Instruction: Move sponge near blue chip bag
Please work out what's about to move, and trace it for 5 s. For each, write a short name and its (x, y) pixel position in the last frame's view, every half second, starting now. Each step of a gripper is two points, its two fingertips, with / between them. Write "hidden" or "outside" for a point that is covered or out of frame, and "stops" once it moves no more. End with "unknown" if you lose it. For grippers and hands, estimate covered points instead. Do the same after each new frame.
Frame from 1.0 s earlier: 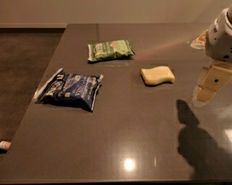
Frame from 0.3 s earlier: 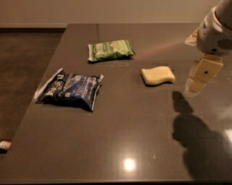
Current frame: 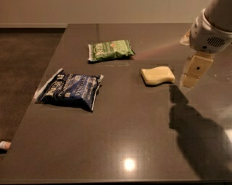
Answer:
yellow sponge: (157, 76) (157, 76) (157, 76) (157, 76) (157, 76) (157, 76) (157, 76) (156, 76) (151, 77) (138, 79) (122, 82)
robot gripper: (184, 90)/(181, 43) (177, 87)/(174, 45) (172, 88)/(167, 49) (170, 89)/(164, 53) (169, 90)/(164, 55) (169, 91)/(164, 56) (166, 95)/(161, 60) (160, 93)/(156, 68) (154, 87)/(153, 72) (142, 88)/(140, 73) (126, 92)/(124, 76)

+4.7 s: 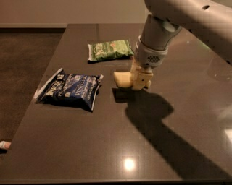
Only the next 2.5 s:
yellow sponge: (132, 80) (117, 84) (105, 83) (106, 85) (110, 95) (114, 106)
robot gripper: (136, 90)/(134, 74) (122, 94)/(119, 77) (111, 94)/(109, 77) (111, 96)/(109, 78) (114, 102)/(106, 69) (117, 108)/(104, 60)

